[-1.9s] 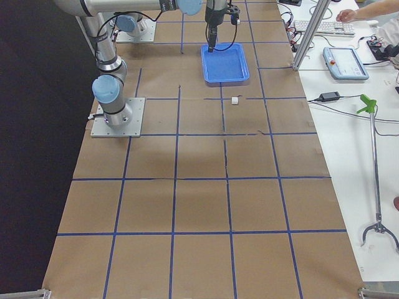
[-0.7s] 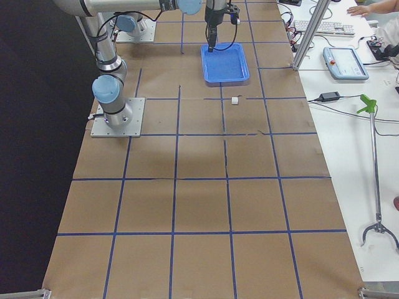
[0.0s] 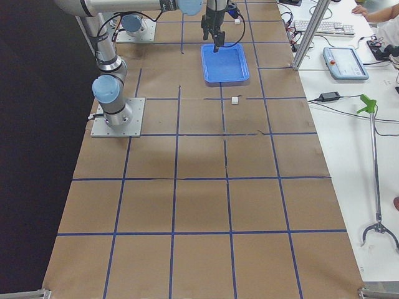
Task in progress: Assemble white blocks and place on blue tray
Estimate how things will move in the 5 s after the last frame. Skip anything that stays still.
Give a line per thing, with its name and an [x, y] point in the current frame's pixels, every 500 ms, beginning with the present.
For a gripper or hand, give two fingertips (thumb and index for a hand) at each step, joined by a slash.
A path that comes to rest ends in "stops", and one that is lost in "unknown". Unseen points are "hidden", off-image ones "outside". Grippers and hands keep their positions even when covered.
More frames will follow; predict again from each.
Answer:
small white block: [237, 22] hidden hidden hidden [237, 22] [237, 22] [238, 23] [239, 25] [241, 27] [234, 40] [226, 53]
robot's left gripper: outside outside outside/[220, 3] [239, 14]/[227, 16] [239, 18]/[228, 20] [241, 21]/[229, 22] [241, 23]/[233, 24] [241, 23]/[236, 23] [243, 33]/[238, 34] [234, 54]/[228, 54] [226, 60]/[221, 60]
robot's right gripper: [206, 41]/[216, 52] [211, 48]/[228, 53] [220, 64]/[238, 62] [225, 77]/[242, 77] [227, 92]/[243, 91] [226, 100]/[242, 99] [226, 103]/[241, 102] [226, 102]/[241, 102] [228, 101]/[241, 100] [233, 101]/[239, 100] [239, 98]/[245, 98]

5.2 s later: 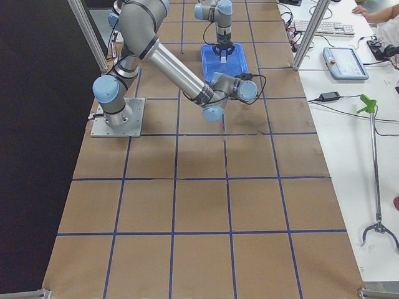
person's hand: [356, 13]/[352, 11] [356, 13]/[352, 11] [356, 13]/[352, 11] [356, 13]/[352, 11] [356, 13]/[352, 11] [356, 13]/[352, 11] [357, 13]/[353, 11] [361, 16]/[357, 12] [371, 25]/[366, 19] stops
robot's left gripper: [225, 61]/[220, 61] [224, 61]/[218, 62] [228, 55]/[216, 56] [223, 32]/[210, 33] [209, 4]/[197, 7] outside outside outside stops
robot's right gripper: [241, 94]/[247, 93] [233, 83]/[239, 82] [227, 76]/[233, 76] [226, 69]/[232, 68] [223, 62]/[229, 62] [221, 65]/[226, 65] stops

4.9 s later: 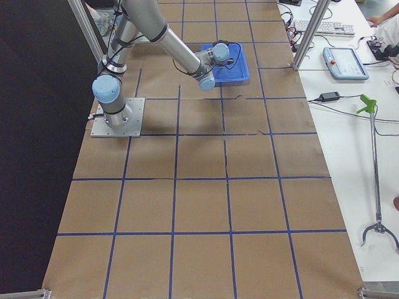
robot's right gripper: [219, 65]/[224, 65] [219, 65]/[224, 65] [219, 65]/[225, 65] [218, 65]/[225, 65] [221, 63]/[231, 63] [224, 60]/[239, 62] [223, 59]/[237, 65] [221, 57]/[232, 67] [217, 56]/[223, 68] [213, 44]/[213, 57] [211, 39]/[211, 52]

